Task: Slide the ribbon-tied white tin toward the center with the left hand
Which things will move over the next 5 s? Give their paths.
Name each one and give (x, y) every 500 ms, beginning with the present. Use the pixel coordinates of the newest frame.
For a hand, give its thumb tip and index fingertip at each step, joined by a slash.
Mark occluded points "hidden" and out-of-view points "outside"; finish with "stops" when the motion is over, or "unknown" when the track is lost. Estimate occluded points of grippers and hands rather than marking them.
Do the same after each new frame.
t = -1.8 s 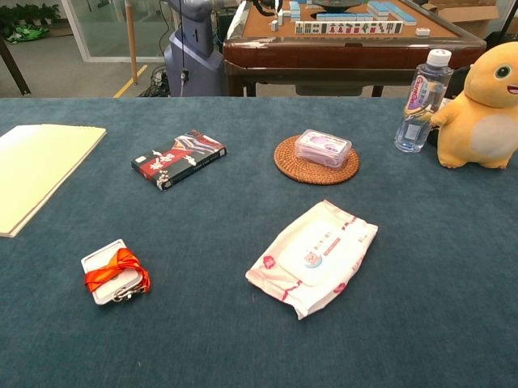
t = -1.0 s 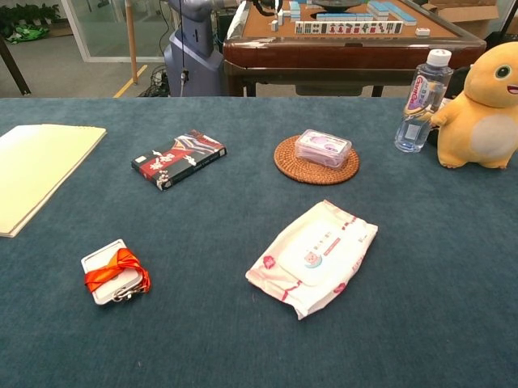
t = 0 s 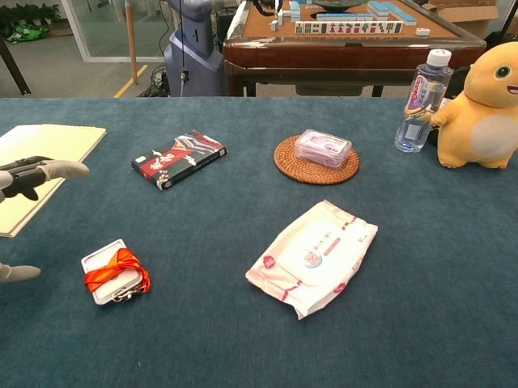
white tin tied with orange ribbon: (113, 272) (113, 272) (113, 272) (118, 268) (129, 260) (148, 255) (165, 250) (181, 244) (196, 238) (208, 231) (210, 230)
white five-fingered robot hand: (39, 272)/(87, 171) (71, 281)/(120, 182) (90, 290)/(140, 192) (102, 289)/(150, 192) (116, 281)/(159, 188) (134, 268)/(172, 177) (151, 257)/(190, 171) (166, 245)/(204, 162) (182, 233)/(218, 153) (197, 220)/(233, 144) (199, 207)/(235, 131)

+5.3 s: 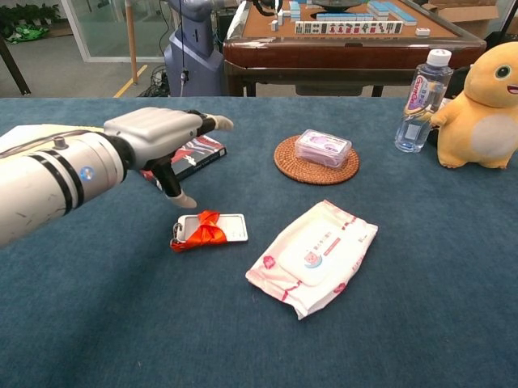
white tin tied with orange ribbon: (210, 230) (210, 230) (210, 230) (210, 225) (208, 214) (205, 209) (205, 209) (206, 209) (215, 206) (227, 202) (233, 200)
white five-fingered robot hand: (195, 205)/(232, 126) (202, 238)/(244, 154) (205, 249)/(244, 167) (205, 242)/(242, 164) (209, 231)/(243, 154) (198, 224)/(233, 147) (176, 224)/(214, 147) (170, 224)/(207, 150) (185, 221)/(220, 147) (201, 218)/(233, 145) (196, 217)/(229, 142)

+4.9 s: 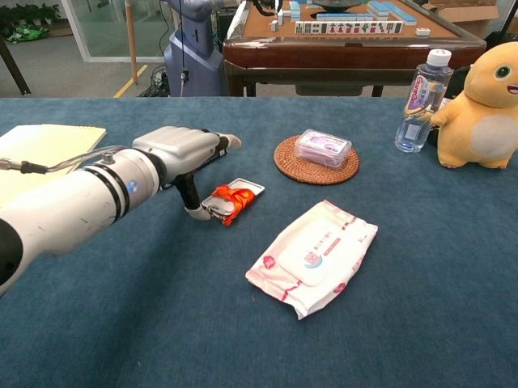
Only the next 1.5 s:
white five-fingered robot hand: (210, 217)/(240, 143) (142, 219)/(182, 139) (26, 202)/(40, 116) outside

